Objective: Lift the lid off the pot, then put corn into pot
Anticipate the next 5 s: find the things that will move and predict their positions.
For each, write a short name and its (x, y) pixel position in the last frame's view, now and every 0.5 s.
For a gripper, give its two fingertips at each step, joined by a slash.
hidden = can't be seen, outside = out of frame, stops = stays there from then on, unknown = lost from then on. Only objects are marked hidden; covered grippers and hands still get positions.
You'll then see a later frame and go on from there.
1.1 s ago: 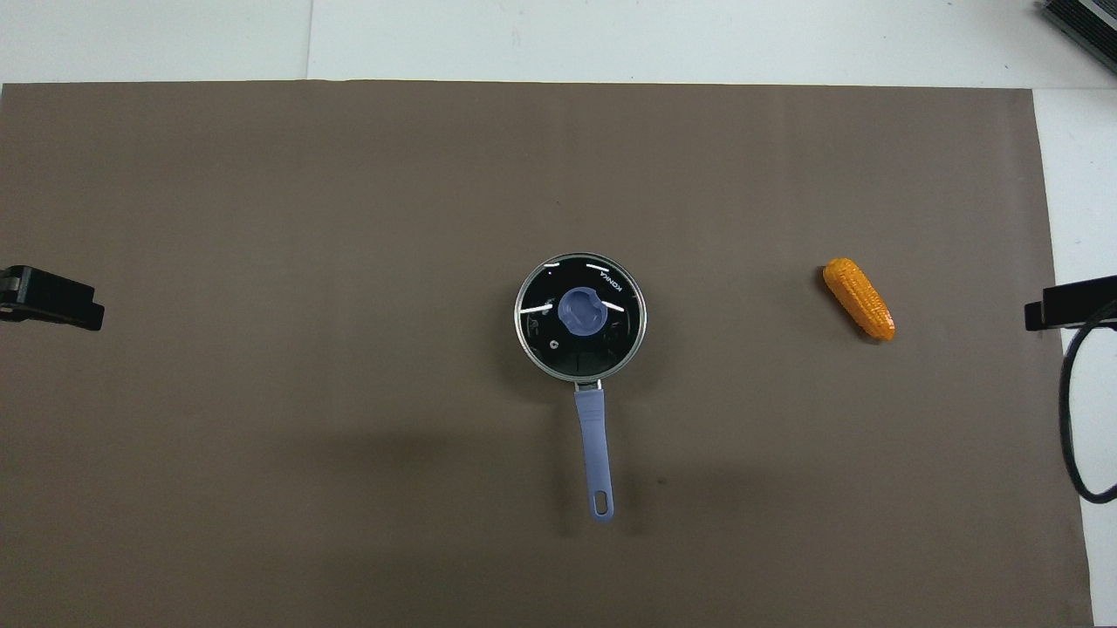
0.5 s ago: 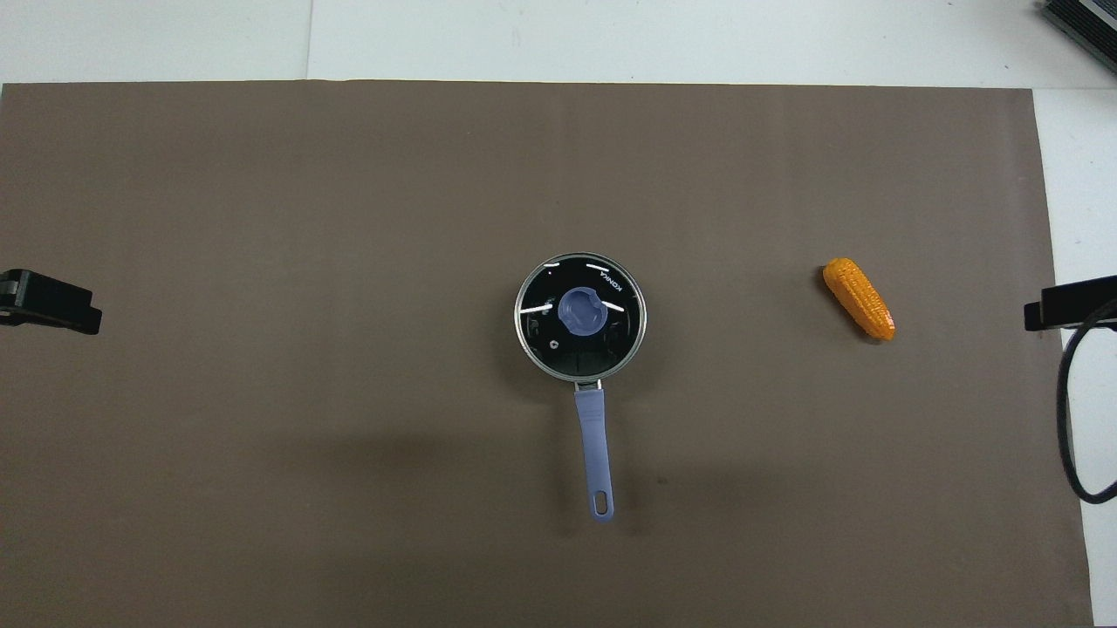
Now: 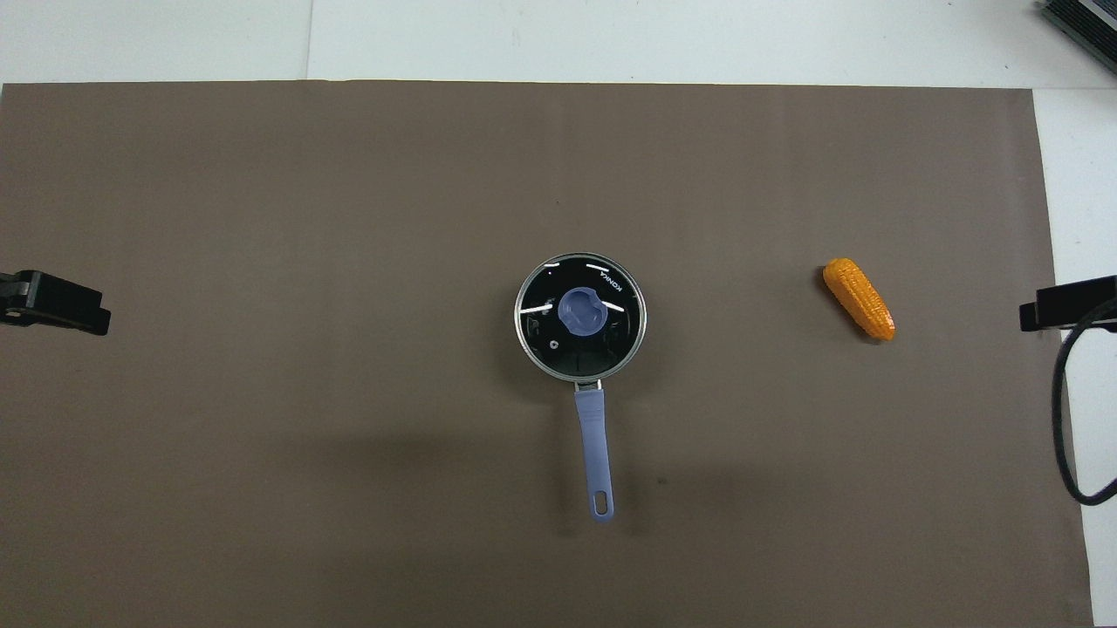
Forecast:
glass lid with blue knob: (581, 316) (581, 316) (581, 316) (581, 316) (581, 316) (581, 316) (580, 313) (566, 291) (430, 272) (323, 296) (268, 324)
orange corn cob: (859, 298) (859, 298) (859, 298) (859, 298) (859, 298) (859, 298) (866, 292) (884, 261) (797, 258) (675, 278) (603, 298)
robot's left gripper: (134, 324)/(31, 317) (316, 313)/(222, 305) (458, 303)/(374, 298) (566, 312)/(493, 311) (618, 324)/(547, 321) (620, 322)/(556, 319) (608, 316)/(561, 316) (594, 295)/(544, 297) (445, 260)/(393, 268) (333, 294)/(284, 298) (267, 330)/(221, 330)
robot's right gripper: outside/(1030, 318) (1110, 312)/(1008, 314) (965, 236)/(895, 267) (891, 235)/(844, 276) (868, 255)/(829, 296) (877, 264)/(840, 302) (861, 278)/(844, 292) (882, 249)/(861, 261) (803, 248)/(778, 256) (684, 268)/(657, 271) (608, 282)/(583, 284)

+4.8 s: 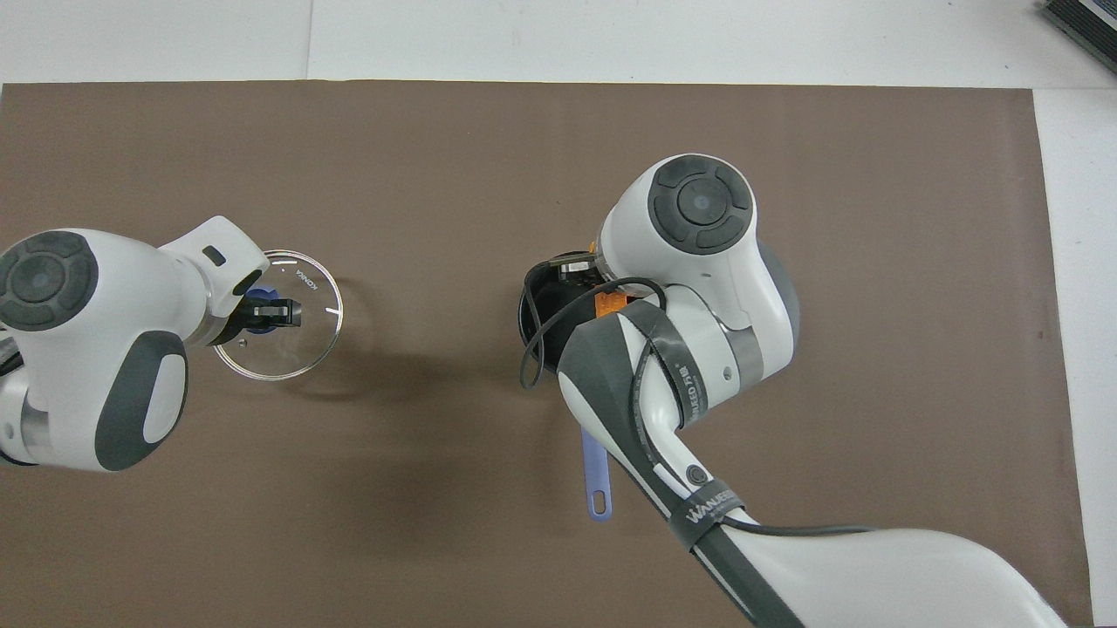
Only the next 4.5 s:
glass lid with blue knob: (277, 316) (258, 332) (253, 335) stops
orange corn cob: (609, 291) (596, 304) (591, 314) stops
robot's left gripper: (286, 315)/(238, 316) (256, 339)/(212, 338) (260, 318)/(192, 316) (207, 280)/(126, 281) (139, 283)/(41, 282) (110, 288)/(7, 283) (111, 266)/(10, 263) (106, 269)/(4, 266) (103, 284)/(1, 282) (102, 287)/(1, 284)
robot's right gripper: (623, 276)/(597, 278) (604, 294)/(579, 296) (596, 297)/(572, 299) (604, 306)/(564, 310) (660, 279)/(592, 282) (819, 251)/(739, 254) (982, 262)/(889, 256) (1098, 294)/(994, 293) outside/(1036, 299) outside/(1032, 299)

